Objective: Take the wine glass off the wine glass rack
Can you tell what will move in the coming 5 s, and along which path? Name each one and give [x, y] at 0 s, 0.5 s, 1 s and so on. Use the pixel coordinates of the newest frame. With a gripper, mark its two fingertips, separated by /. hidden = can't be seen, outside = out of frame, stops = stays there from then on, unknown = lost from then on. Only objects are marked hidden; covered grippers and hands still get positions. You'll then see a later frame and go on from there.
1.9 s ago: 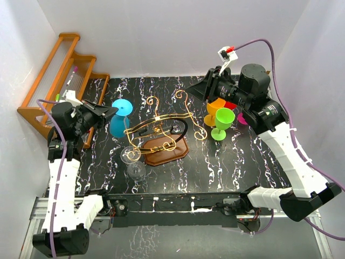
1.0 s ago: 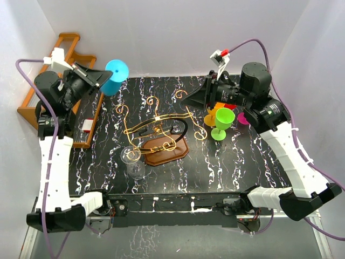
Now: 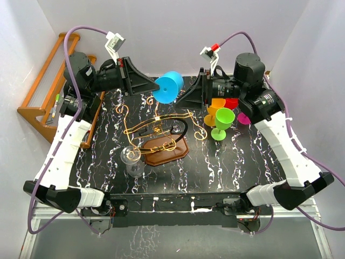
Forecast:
blue wine glass: [169, 86] [172, 91] [180, 84] [198, 74] [188, 65] [177, 69] [167, 76] [154, 94] [159, 96] [162, 94] [165, 91]
robot's left gripper: [160, 85]/[160, 86] [165, 90]/[165, 90] [162, 84]/[166, 84] [163, 91]/[166, 86] [167, 95]/[169, 88] [168, 94]/[168, 93] [148, 87]/[148, 86] [126, 96]/[126, 96] [132, 96]/[133, 96] [135, 94]/[136, 94] [135, 91]/[141, 90]
robot's right gripper: [175, 104]/[177, 100] [174, 101]/[176, 97] [175, 96]/[175, 96] [191, 106]/[191, 105] [178, 93]/[179, 92] [170, 97]/[172, 94] [204, 105]/[205, 104] [195, 79]/[206, 75] [184, 95]/[189, 88] [180, 90]/[185, 86] [175, 88]/[175, 88]

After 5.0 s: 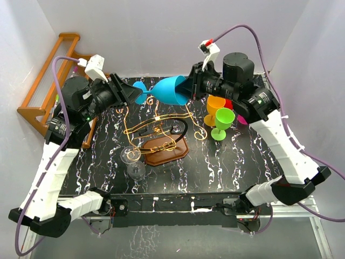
blue wine glass: [165, 91] [194, 101] [222, 112] [246, 121] stops
robot's left gripper: [134, 91]/[141, 90] [125, 88]/[136, 86] [132, 81]/[143, 79] [128, 87]/[139, 86] [124, 95]/[135, 93] [123, 95]/[134, 94] [120, 98]/[131, 96] [114, 104]/[124, 102] [103, 122]/[113, 119] [112, 138]/[121, 136] [111, 150]/[121, 147]
robot's right gripper: [175, 88]/[176, 88] [241, 67]/[242, 68] [267, 114]/[268, 114] [257, 125]/[258, 126] [254, 125]/[255, 125] [248, 122]/[253, 124] [240, 99]/[245, 101] [167, 151]/[170, 150] [146, 150]/[153, 148] [140, 150]/[147, 148] [136, 149]/[142, 148]

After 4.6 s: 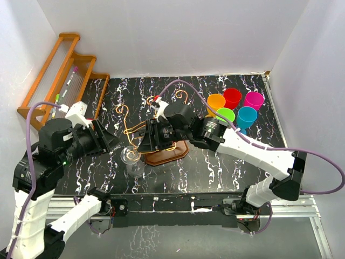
clear wine glass: [133, 162] [133, 162] [134, 162] [135, 161] [137, 159] [139, 157] [142, 156] [135, 150] [128, 158] [141, 166] [169, 142]
robot's left gripper: [112, 141]/[121, 139] [112, 151]/[121, 149] [112, 154]/[121, 151] [112, 155]/[121, 153] [111, 156]/[120, 154] [110, 156]/[119, 153] [109, 155]/[118, 152] [108, 155]/[117, 152] [100, 150]/[109, 147] [104, 142]/[113, 139] [113, 131]/[121, 129]
robot's right gripper: [138, 149]/[145, 148] [135, 149]/[141, 148] [132, 150]/[138, 149] [130, 152]/[135, 151] [130, 152]/[133, 151] [131, 151]/[132, 151] [137, 149]/[138, 149] [134, 142]/[135, 142] [124, 152]/[125, 152] [142, 162]/[142, 161] [169, 140]/[169, 139]

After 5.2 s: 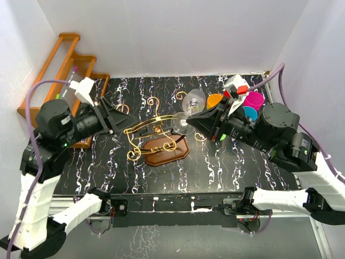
clear wine glass: [190, 110] [198, 90] [197, 77] [191, 73] [189, 76] [190, 81] [189, 88] [176, 95] [149, 112] [142, 120] [142, 124]
robot's left gripper: [132, 119]/[138, 117] [158, 109]/[160, 102] [164, 109]/[166, 100] [167, 108]/[169, 99] [170, 107]/[172, 98] [171, 104]/[171, 103] [171, 102]/[171, 101] [153, 102]/[153, 102] [115, 117]/[116, 117] [111, 123]/[112, 122] [113, 124]/[114, 124]
robot's right gripper: [185, 119]/[186, 118] [184, 113]/[185, 112] [181, 106]/[182, 105] [175, 105]/[176, 104] [170, 109]/[170, 108] [171, 111]/[171, 110] [180, 116]/[187, 107] [214, 112]/[215, 112] [177, 113]/[188, 107] [176, 117]/[184, 109] [155, 120]/[157, 118]

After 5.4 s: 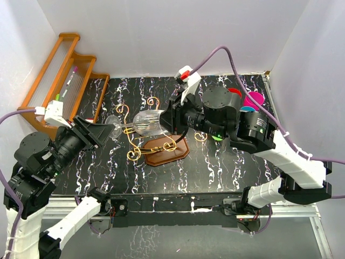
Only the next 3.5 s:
clear wine glass: [142, 124] [189, 78] [246, 68] [264, 103] [268, 127] [263, 130] [260, 128] [259, 126]
robot's left gripper: [107, 125]/[114, 124] [92, 130]/[100, 127] [108, 120]/[116, 117] [122, 107]/[131, 105] [126, 92]/[135, 91] [129, 102]/[138, 100] [128, 102]/[136, 100] [121, 101]/[131, 100]
robot's right gripper: [154, 117]/[157, 116] [202, 83]/[206, 82] [258, 70]/[260, 71] [289, 108]/[292, 109] [279, 129]/[281, 130] [272, 130]/[275, 131] [269, 129]/[273, 130] [271, 104]/[291, 115]

